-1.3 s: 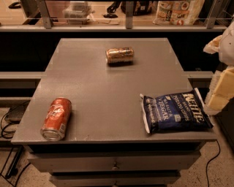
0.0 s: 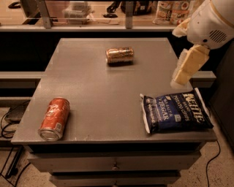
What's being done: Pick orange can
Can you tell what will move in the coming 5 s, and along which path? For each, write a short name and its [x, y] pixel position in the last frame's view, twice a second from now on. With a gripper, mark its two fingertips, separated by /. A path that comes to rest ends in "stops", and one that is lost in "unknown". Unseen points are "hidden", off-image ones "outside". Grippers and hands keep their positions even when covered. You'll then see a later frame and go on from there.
robot gripper: [175, 85]/[174, 33] [172, 85]/[170, 33] [158, 79]/[156, 29] [144, 73]/[141, 26] [133, 68]/[133, 26] [131, 68]/[131, 27] [128, 67]/[128, 28] [127, 67]/[130, 32] [127, 69]/[131, 37] [126, 69]/[131, 37] [123, 68]/[132, 37]

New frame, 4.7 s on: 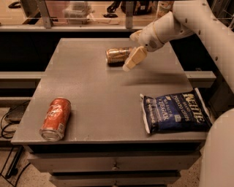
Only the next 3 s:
orange can: [120, 55] [120, 55] [119, 56] [117, 56] [115, 54] [111, 40] [109, 16]
robot gripper: [125, 69]/[131, 37] [122, 68]/[131, 37] [119, 68]/[127, 43] [117, 67]/[122, 48] [118, 62]/[122, 49] [115, 48]/[119, 33] [114, 26]/[118, 8]

